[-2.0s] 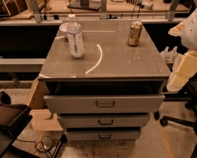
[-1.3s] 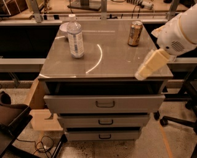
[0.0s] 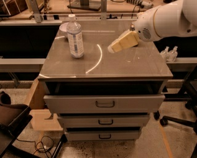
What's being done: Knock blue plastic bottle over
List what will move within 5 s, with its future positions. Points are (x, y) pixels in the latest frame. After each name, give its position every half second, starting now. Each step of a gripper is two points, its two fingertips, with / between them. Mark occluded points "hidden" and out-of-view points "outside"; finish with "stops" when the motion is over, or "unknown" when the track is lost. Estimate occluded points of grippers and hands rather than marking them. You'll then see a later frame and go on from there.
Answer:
robot gripper: (110, 50)/(138, 15) (96, 54)/(124, 24) (82, 57)/(109, 31) (73, 57)/(99, 35) (70, 55)/(96, 33) (67, 52)/(93, 31) (65, 51)/(91, 31) (65, 45)/(82, 33) (67, 42)/(75, 35) stops

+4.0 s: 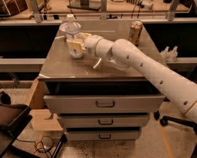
clear plastic bottle with blue label: (74, 38) (73, 38) (73, 37) (66, 34) (62, 30) (67, 29) (76, 32) (79, 37) (80, 42) (81, 49) (82, 52)
robot gripper: (67, 42)/(75, 35) (67, 42)/(75, 35) (66, 42)/(74, 34) (59, 38)/(67, 30) (55, 35)/(62, 27) (61, 35)/(66, 28) (71, 38)/(75, 30) (75, 43)/(78, 35) (78, 49)/(80, 40) (79, 55)/(81, 46) (79, 59)/(81, 50)

